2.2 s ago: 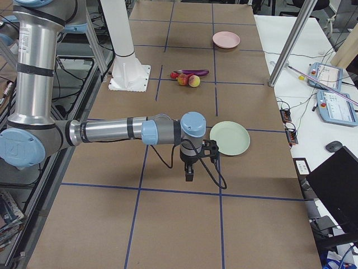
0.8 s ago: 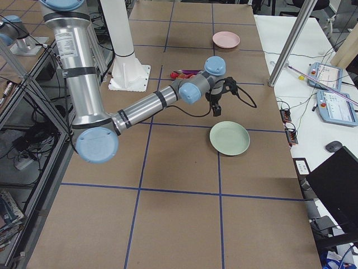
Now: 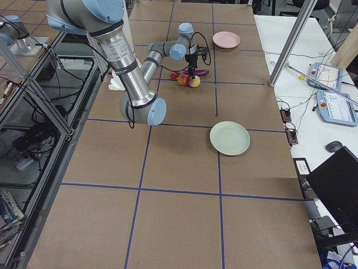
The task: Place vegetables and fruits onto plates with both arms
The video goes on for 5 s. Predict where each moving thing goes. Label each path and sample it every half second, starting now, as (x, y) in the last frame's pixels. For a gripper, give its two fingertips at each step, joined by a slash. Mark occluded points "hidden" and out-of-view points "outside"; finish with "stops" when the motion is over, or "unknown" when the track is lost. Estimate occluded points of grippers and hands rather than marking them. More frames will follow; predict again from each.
red-yellow pomegranate: (183, 80) (183, 80) (183, 80) (186, 77) (192, 71) (211, 88) (218, 108) (221, 127) (222, 136) stops
robot's right gripper: (196, 70)/(194, 79) (190, 72)/(188, 80) (185, 75)/(183, 83) (184, 76)/(182, 82) (190, 68)/(189, 74) (211, 81)/(213, 89) (223, 114)/(227, 123) (223, 130)/(227, 139) (225, 112)/(229, 125) (215, 81)/(217, 92) (197, 69)/(196, 78)

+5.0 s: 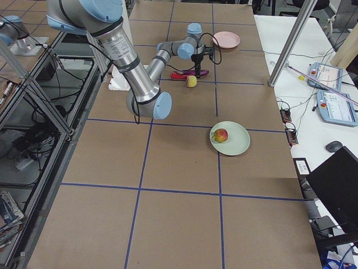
yellow-pink peach: (191, 81) (192, 81) (192, 81) (196, 81) (211, 84) (227, 114) (235, 134) (235, 138) (234, 142) stops
robot's left gripper: outside outside outside outside outside outside outside outside outside outside/(209, 4) (208, 26)/(205, 31)
robot's right gripper: (198, 69)/(198, 78) (191, 72)/(190, 80) (191, 77)/(191, 84) (194, 76)/(193, 82) (215, 83)/(216, 90) (230, 112)/(234, 121) (234, 132)/(239, 142) (237, 132)/(242, 145) (240, 141)/(243, 157) (218, 166)/(220, 185) (204, 169)/(205, 189)

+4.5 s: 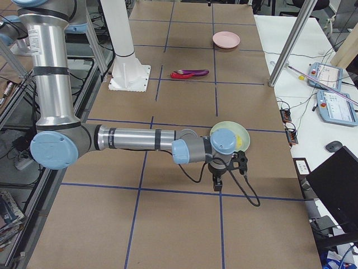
purple eggplant: (192, 72) (192, 72) (192, 72) (192, 72) (192, 72) (194, 71) (207, 57) (222, 40) (225, 36) stops
robot's left gripper: (213, 1)/(210, 5) (207, 29)/(204, 33) (198, 52)/(197, 59) (197, 63)/(199, 70) (200, 69)/(202, 75) (200, 72)/(202, 75) (217, 56)/(218, 59) (232, 36)/(232, 39) (232, 34)/(231, 39) (228, 34)/(228, 40) (201, 54)/(201, 61)
robot's right gripper: (216, 167)/(218, 186) (204, 169)/(205, 189) stops

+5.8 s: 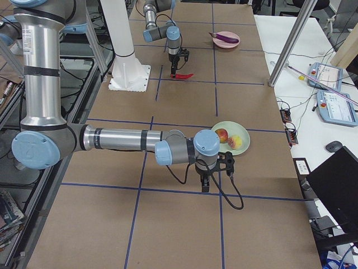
red chili pepper: (181, 76) (195, 65) (213, 50) (229, 34) stops
robot's left gripper: (175, 71)/(174, 78) (181, 71)/(180, 73) (207, 50)/(207, 52) (223, 32)/(223, 35) (226, 33)/(225, 37) (228, 24)/(227, 31) (223, 12)/(221, 17) outside/(211, 2) outside stops

